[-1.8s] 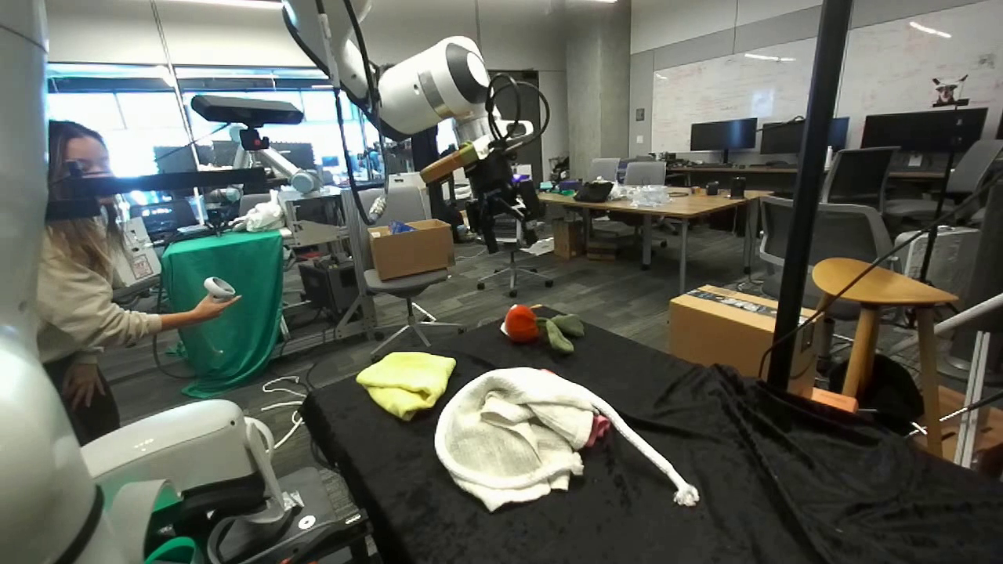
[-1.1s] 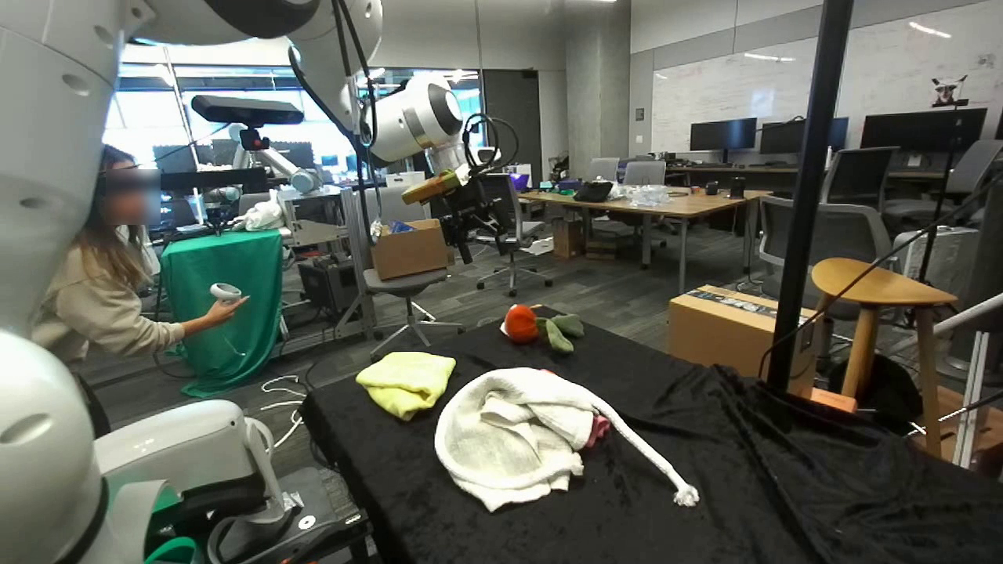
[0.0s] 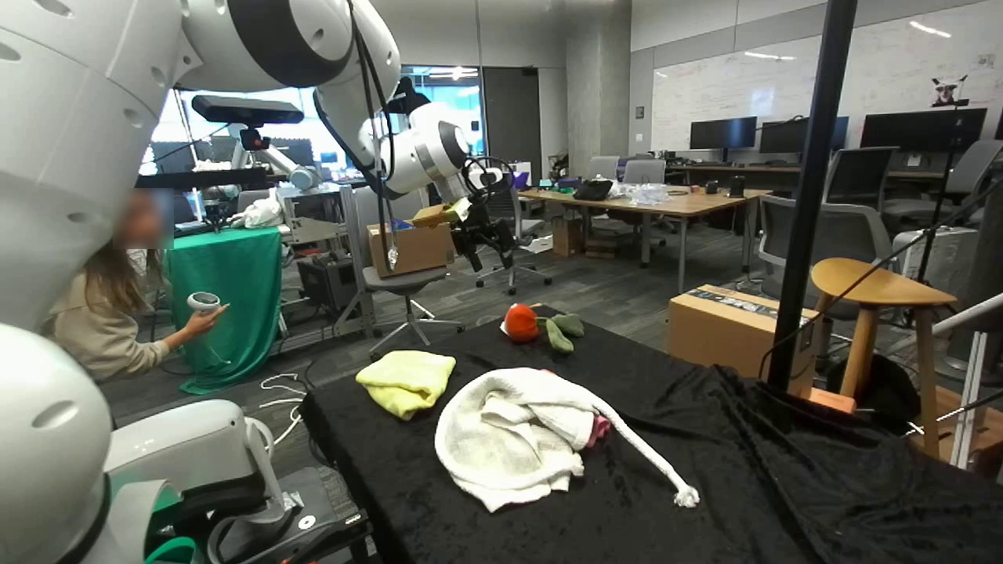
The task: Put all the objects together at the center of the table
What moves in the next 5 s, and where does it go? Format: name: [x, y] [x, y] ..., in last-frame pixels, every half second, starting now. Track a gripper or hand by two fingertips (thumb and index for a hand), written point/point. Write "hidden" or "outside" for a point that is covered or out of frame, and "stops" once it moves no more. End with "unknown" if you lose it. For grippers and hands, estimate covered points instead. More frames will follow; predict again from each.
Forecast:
red plush radish with green leaves: [539, 326] [539, 326] [539, 326] [539, 326] [539, 326] [539, 326] [540, 326] [545, 325] [551, 310] [565, 303] [589, 323]
human hand on the right: [201, 312]/[227, 306] [205, 322]/[233, 316] [211, 329]/[239, 324] [220, 332]/[245, 327] [227, 335]/[251, 331] [232, 342]/[253, 340] [232, 344]/[253, 342] [219, 329]/[242, 331] [196, 312]/[220, 318] [150, 317]/[175, 326] [105, 330]/[133, 340]
gripper: [509, 265]/[480, 268] [517, 282]/[489, 284] [520, 297]/[492, 298] [516, 300]/[486, 301] [519, 304]/[488, 307] [525, 305]/[494, 309] [535, 315]/[510, 319] [534, 316]/[527, 318] [543, 297]/[539, 298] [555, 283]/[550, 284] [580, 305]/[574, 306]

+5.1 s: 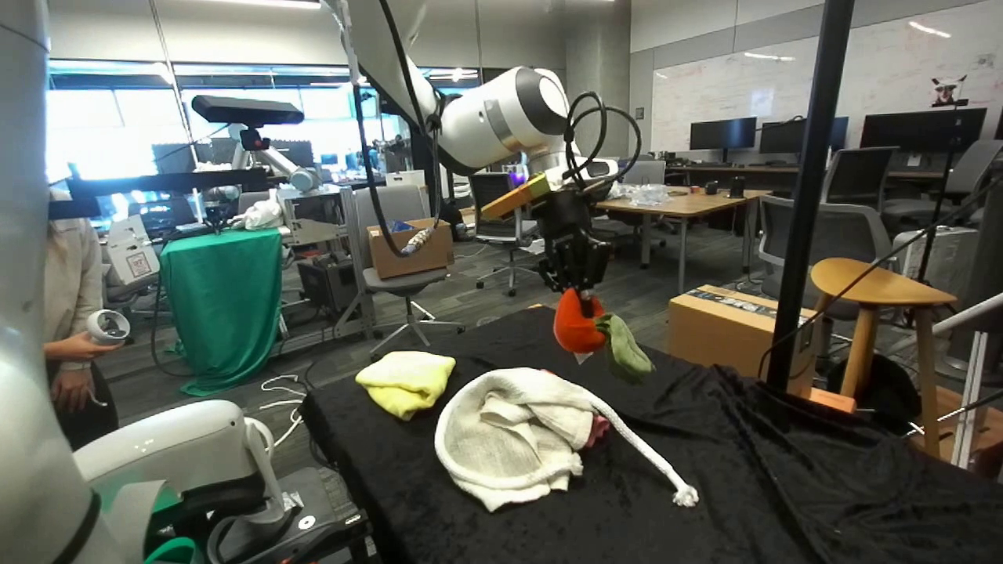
red plush radish with green leaves: [597, 332] [613, 376] [588, 383] [560, 386] [529, 392] [513, 401] [544, 415] [575, 428] [591, 433] stops
white towel: [516, 440] [516, 440] [516, 440] [516, 440] [514, 440] [515, 440] [531, 441] [548, 443] stops
white rope: [545, 432] [545, 432] [545, 432] [545, 432] [542, 432] [543, 431] [558, 433] [574, 435] stops
human hand on the right: [94, 334]/[122, 345] [75, 326]/[106, 337] [77, 324]/[109, 333] [81, 322]/[114, 330] [95, 341]/[125, 349] [112, 370]/[140, 377] [111, 374]/[141, 382] [109, 375]/[141, 385] [99, 368]/[133, 379] [83, 358]/[117, 369] [74, 357]/[105, 368]
gripper: [588, 315]/[582, 316] [604, 354]/[598, 353] [583, 347]/[576, 346] [552, 357]/[546, 356] [489, 362]/[485, 359] [492, 377]/[488, 374] [559, 403]/[556, 399] [574, 412]/[570, 408] [571, 412]/[564, 402] [591, 407]/[569, 383] [624, 379]/[597, 351]

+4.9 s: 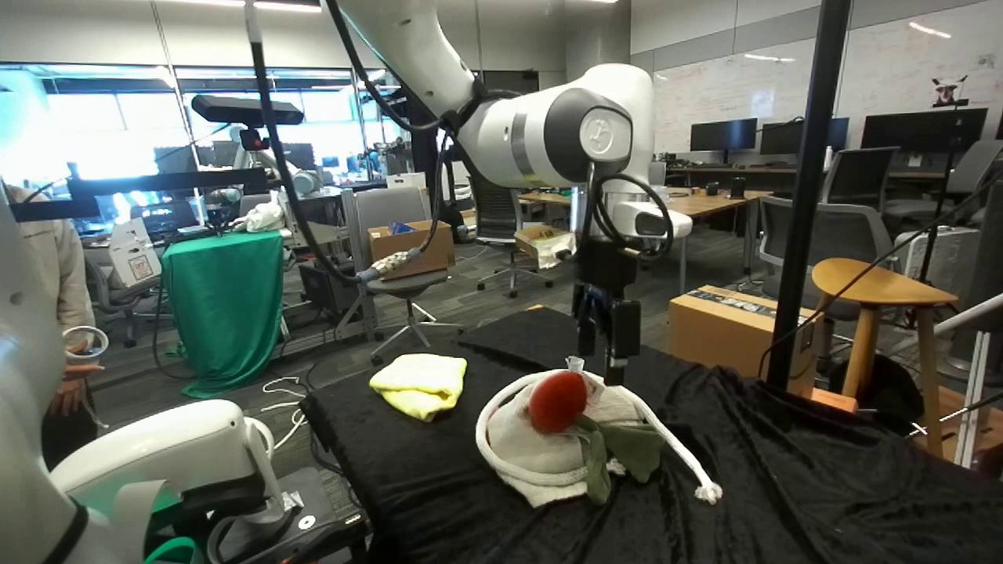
gripper: [613, 384]/[587, 357] [667, 395]/[638, 361] [759, 508]/[723, 448] outside/[744, 523] outside outside outside outside outside outside [688, 411]/[686, 408]

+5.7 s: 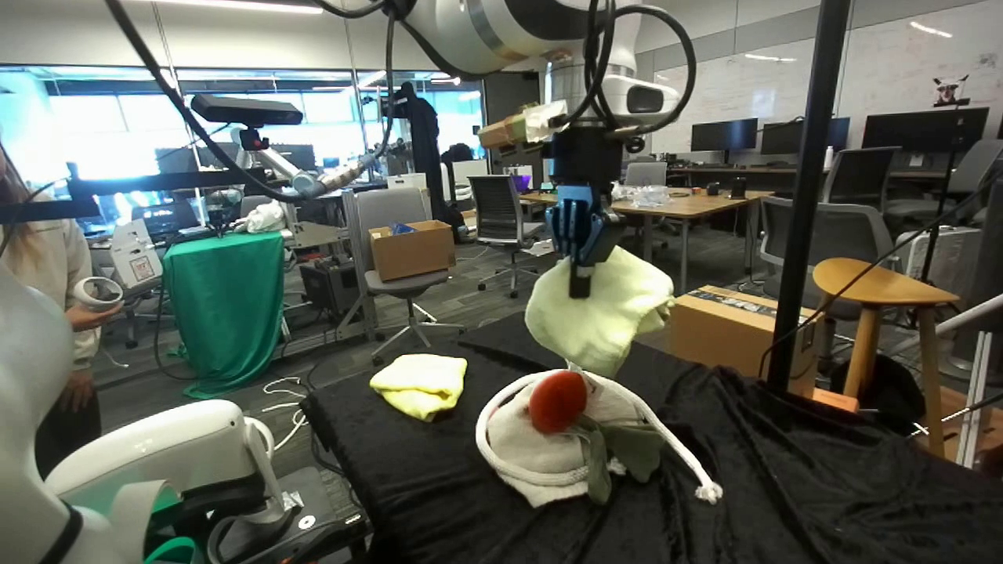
red plush radish with green leaves: [589, 428] [589, 428] [589, 429] [603, 441] stops
pale green cloth: [596, 309] [551, 312] [534, 348] [568, 388] [583, 398] [582, 396] stops
human hand on the right: [88, 304]/[122, 309] [103, 324]/[134, 332] [116, 348]/[147, 356] [103, 373]/[133, 382] [98, 374]/[128, 385] [102, 365]/[133, 375] [106, 355]/[137, 365] [97, 332]/[131, 337] [108, 313]/[143, 318] [124, 307]/[160, 312] [132, 315]/[168, 321]
gripper: [581, 297]/[578, 295] [536, 291]/[534, 290] [516, 338]/[513, 337] [558, 384]/[556, 383] [611, 419]/[609, 417] [600, 412]/[598, 411] [570, 393]/[567, 391] [581, 385]/[560, 377] [589, 333]/[556, 324] [542, 300]/[515, 290] [486, 310]/[460, 301]

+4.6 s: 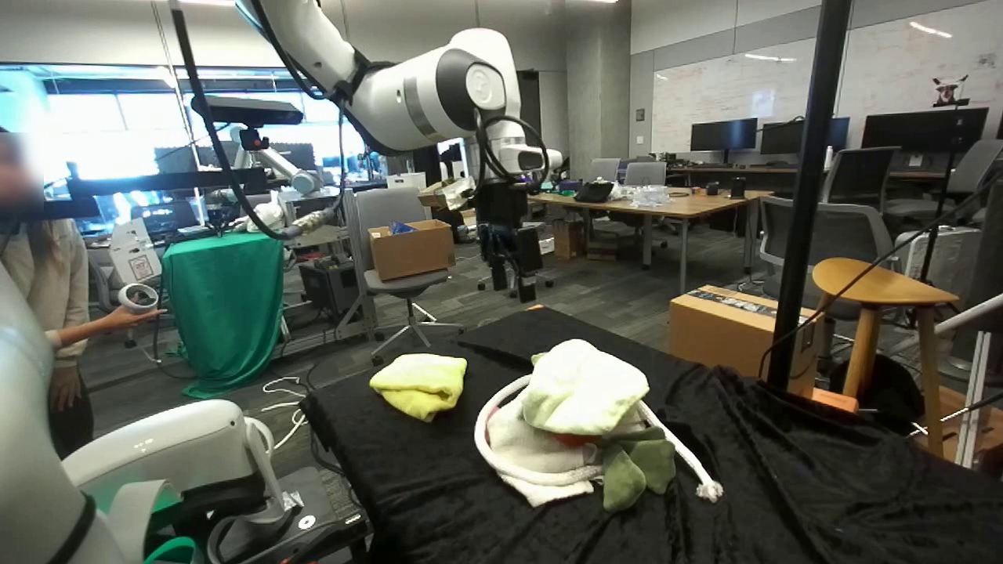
human hand on the right: [127, 307]/[163, 312] [133, 317]/[169, 324] [133, 329]/[166, 337] [133, 340]/[167, 347] [126, 346]/[161, 352] [122, 351]/[157, 356] [122, 356]/[156, 362] [122, 359]/[153, 366] [121, 359]/[150, 365] [121, 340]/[149, 350] [125, 323]/[154, 329]
gripper: [529, 299]/[503, 289] [478, 316]/[452, 307] [459, 347]/[433, 336] [460, 366]/[439, 350] [466, 373]/[446, 354] [467, 388]/[447, 367] [464, 398]/[445, 376] [463, 409]/[444, 388] [460, 416]/[449, 403] [456, 411]/[453, 408] [458, 390]/[457, 389]

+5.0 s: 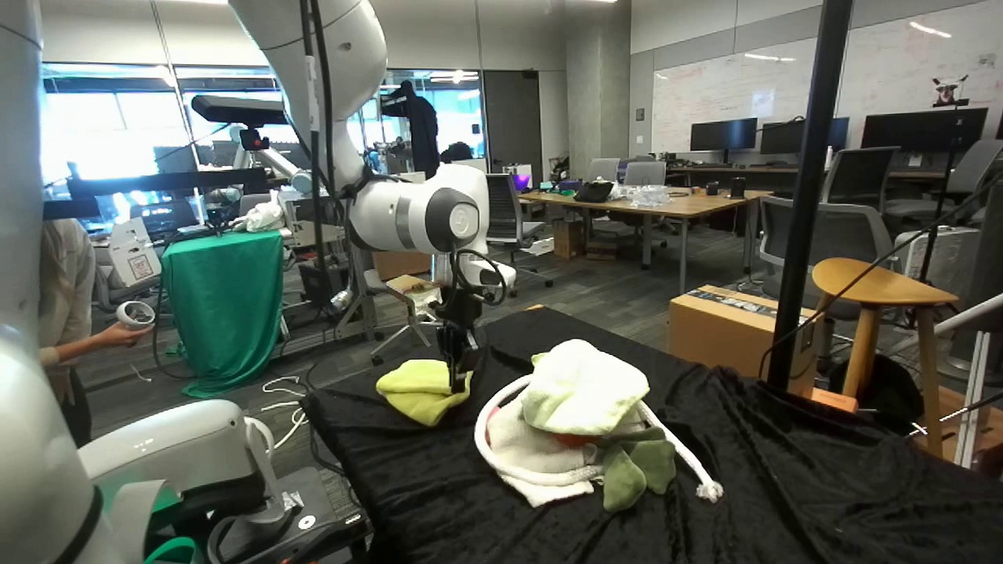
pale green cloth: [583, 389] [583, 389] [583, 389] [586, 391] [587, 403] [589, 422] [588, 430] stops
yellow cloth: [425, 390] [446, 386] [491, 369] [533, 346] [543, 352] [548, 375] [549, 383] stops
human hand on the right: [125, 323]/[154, 329] [129, 323]/[161, 326] [115, 313]/[148, 315] [84, 309]/[118, 312] [83, 332]/[115, 336] [90, 347]/[121, 354] [84, 345]/[117, 353] [69, 323]/[99, 327] [42, 290]/[80, 293] [10, 260]/[48, 258] outside
human hand on the left: outside [77, 395]/[66, 407] [81, 398]/[69, 411] [85, 397]/[73, 412] [85, 396]/[74, 411] [86, 396]/[74, 410] [86, 395]/[74, 409] [96, 391]/[84, 406] [116, 382]/[102, 398] [113, 385]/[99, 402] [83, 395]/[70, 412]
gripper: [458, 390]/[457, 389] [477, 360]/[476, 359] [523, 332]/[521, 331] [556, 305]/[554, 304] [560, 315]/[559, 314] [576, 361]/[575, 360] [569, 391]/[568, 390] [572, 386]/[568, 380] [561, 341]/[543, 328] [517, 291]/[479, 283] [473, 230]/[414, 236]

